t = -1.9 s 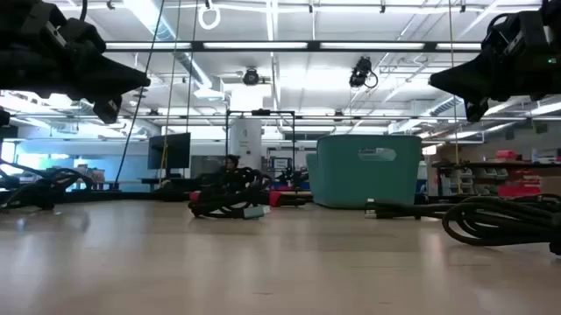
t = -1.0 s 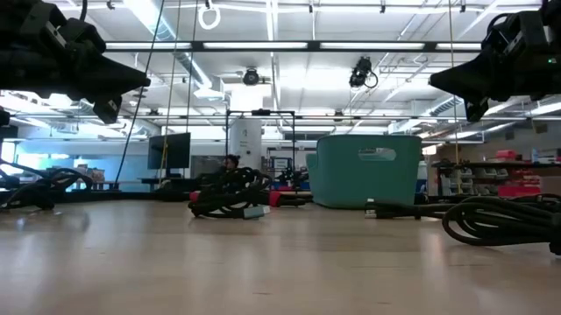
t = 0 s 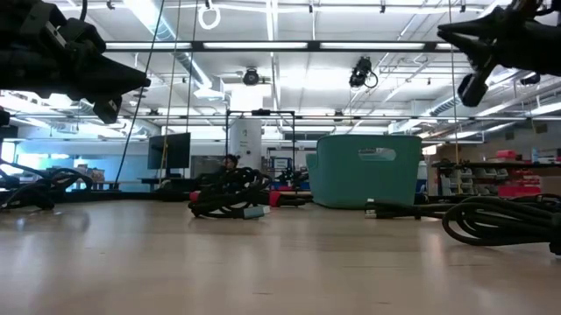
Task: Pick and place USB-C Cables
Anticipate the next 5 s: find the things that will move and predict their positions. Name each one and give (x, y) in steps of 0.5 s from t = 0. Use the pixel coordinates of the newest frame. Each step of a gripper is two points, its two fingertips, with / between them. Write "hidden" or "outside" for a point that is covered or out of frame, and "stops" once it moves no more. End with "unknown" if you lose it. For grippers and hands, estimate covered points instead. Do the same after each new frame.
slim black cable bundle: (415, 211) (415, 211) (415, 211) (388, 179) (354, 140) hidden hidden hidden hidden hidden hidden
coiled black cable with gray plug: (231, 195) (231, 195) (231, 195) (231, 195) (231, 195) (231, 195) (231, 195) (231, 195) (231, 195) (231, 195) (244, 185)
robot's right gripper: (435, 33)/(433, 37) (402, 69)/(401, 72) (420, 194)/(410, 192) (387, 193)/(387, 192) (347, 118)/(347, 118) (344, 178)/(344, 177) (350, 170)/(346, 163) (301, 84)/(302, 84) (254, 140)/(241, 140) (256, 210)/(241, 198) (258, 188)/(256, 186)

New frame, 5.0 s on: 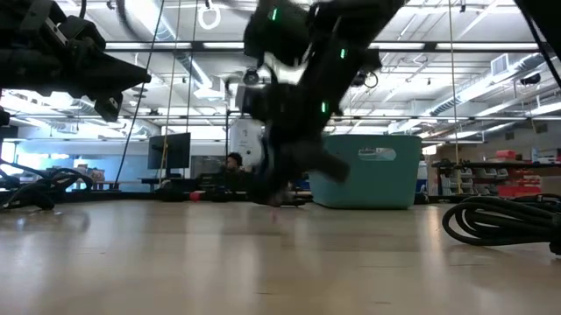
coiled black cable with gray plug: (244, 185) (301, 54) hidden hidden hidden hidden hidden hidden hidden hidden hidden
thick coiled black cable: (514, 223) (514, 223) (514, 223) (514, 223) (514, 223) (514, 223) (514, 223) (514, 223) (514, 223) (453, 188) (377, 144)
robot's right gripper: (258, 188)/(256, 186) (293, 52)/(293, 52) (337, 151)/(337, 152) (348, 186)/(351, 188) (347, 147)/(352, 149) (335, 92)/(337, 96) (340, 41)/(336, 55) (351, 159)/(348, 166) (511, 189)/(498, 207) (511, 247)/(507, 246) (316, 86)/(317, 86)

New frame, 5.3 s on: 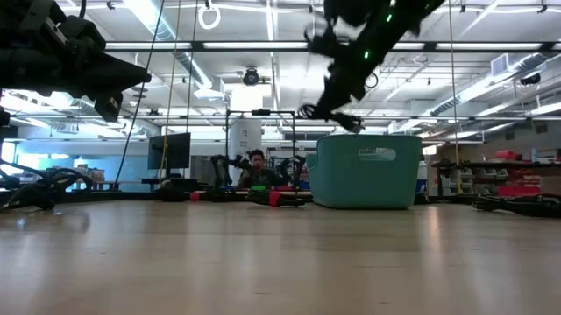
black cable bundle with red strap: (195, 195) (195, 195) (195, 195) (195, 195) (195, 195) (195, 195) (195, 195) (194, 195) (241, 176) (322, 143) (349, 151)
robot's left gripper: (148, 78)/(147, 75) (148, 79)/(147, 75) (148, 78)/(147, 75) (149, 78)/(147, 74) (156, 55)/(155, 53) (187, 112)/(188, 113) (188, 177)/(194, 181) (189, 201)/(191, 204) (232, 147)/(232, 147) (349, 111)/(351, 111) (334, 165)/(337, 166)
robot's right gripper: (314, 121)/(314, 120) (344, 158)/(343, 158) (346, 156)/(345, 155) (323, 48)/(322, 53) (325, 80)/(324, 85) (303, 82)/(309, 86) (341, 38)/(343, 47) (356, 23)/(357, 34) outside outside outside

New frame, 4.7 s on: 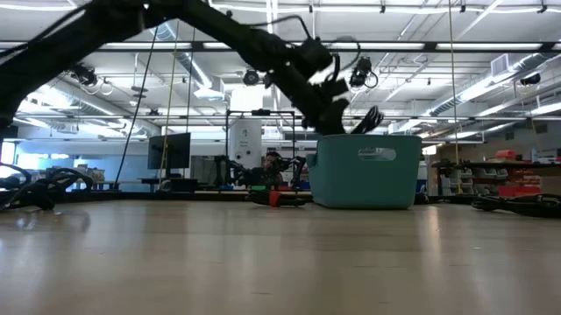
loosely looped black cable: (46, 189) (46, 189) (46, 189) (46, 189) (46, 189) (50, 189) (58, 189) (138, 167) (253, 133) (339, 110) (356, 90)
teal plastic basket: (364, 171) (354, 171) stops
robot's left gripper: (346, 147)/(348, 147) (331, 164)/(337, 166) (290, 94)/(294, 96) (207, 63)/(209, 60) (48, 130)/(52, 131) (49, 160)/(68, 170) (56, 199)/(62, 207) (194, 121)/(196, 120) (337, 20)/(339, 17) (357, 101)/(358, 99) (371, 42)/(372, 40)
robot's right gripper: outside outside outside outside (410, 25)/(412, 27) (408, 55)/(410, 56) (413, 46)/(414, 47) outside outside outside outside

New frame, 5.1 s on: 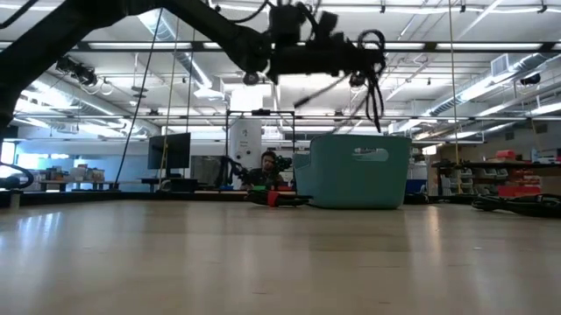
loosely looped black cable: (363, 81) (369, 133) (371, 134) (380, 144) stops
knotted black cable: hidden hidden hidden hidden hidden hidden hidden hidden (471, 90) (309, 102) (323, 137)
robot's left gripper: (383, 58)/(384, 57) (377, 128)/(380, 127) (369, 117)/(375, 116) (323, 113)/(326, 111) (293, 90)/(293, 88) (243, 110)/(242, 108) (235, 114)/(234, 113) (235, 115)/(234, 114) (229, 111)/(228, 110) stops
robot's right gripper: outside outside outside outside (511, 38)/(511, 39) (517, 81)/(506, 88) outside outside (482, 112)/(480, 113) (306, 116)/(306, 116) (322, 145)/(322, 145)

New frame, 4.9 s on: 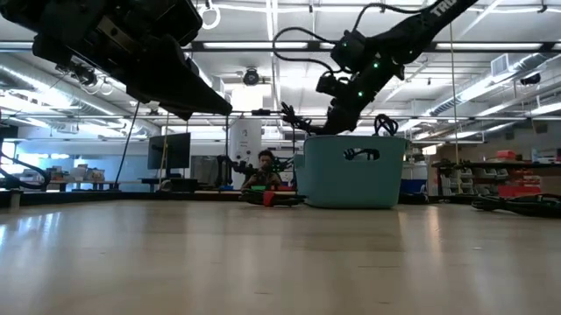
loosely looped black cable: (376, 144) (378, 151) (380, 157) (379, 158) (378, 159) hidden hidden hidden hidden hidden hidden
knotted black cable: (322, 135) (328, 152) (333, 166) (335, 166) (340, 166) (341, 167) (342, 168) hidden hidden hidden hidden
teal plastic basket: (350, 171) (358, 171) (364, 171) (364, 171) (364, 171) (365, 171) stops
robot's right gripper: (318, 140)/(318, 140) (342, 184)/(342, 181) (342, 157)/(343, 152) (329, 165)/(331, 161) (334, 169)/(334, 169) (339, 137)/(339, 137) (339, 176)/(344, 172) (332, 170)/(332, 169) (332, 141)/(334, 141) (341, 186)/(344, 186) (344, 156)/(353, 160)

